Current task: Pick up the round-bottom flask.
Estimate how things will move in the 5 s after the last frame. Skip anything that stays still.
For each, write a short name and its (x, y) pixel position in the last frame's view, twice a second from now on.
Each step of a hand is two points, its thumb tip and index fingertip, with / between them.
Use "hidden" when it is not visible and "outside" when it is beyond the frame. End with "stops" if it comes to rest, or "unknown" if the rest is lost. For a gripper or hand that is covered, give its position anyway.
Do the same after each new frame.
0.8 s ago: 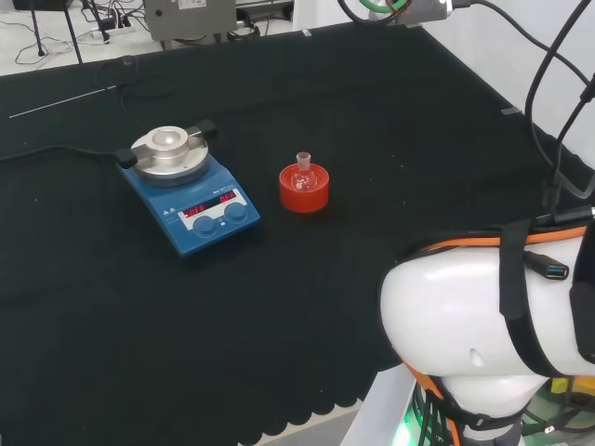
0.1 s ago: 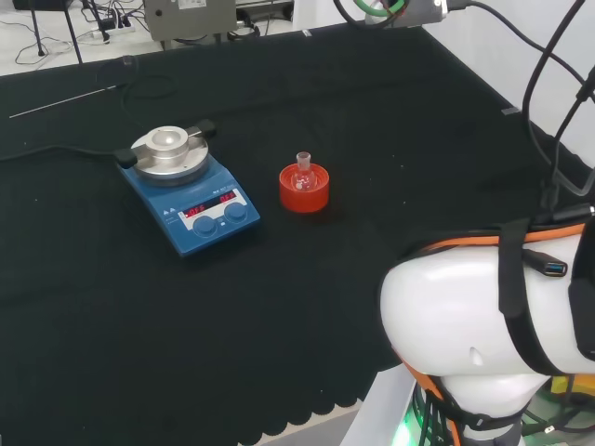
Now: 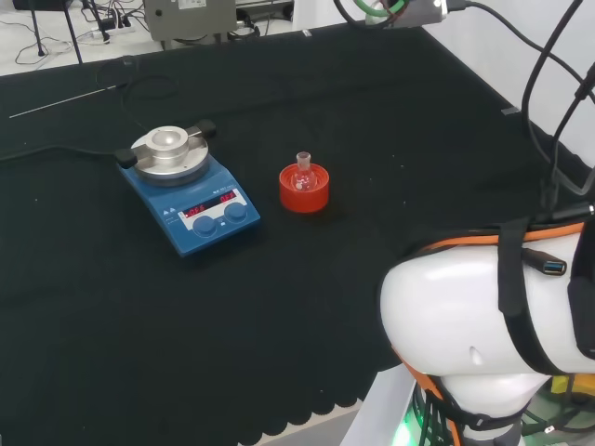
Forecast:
white robot hand: outside outside (319, 20)/(335, 2) (320, 52)/(335, 26) (317, 104)/(332, 72) (313, 130)/(330, 97) (312, 142)/(329, 109) (304, 165)/(319, 133) (300, 169)/(315, 136) (299, 171)/(311, 139) (297, 173)/(308, 143)

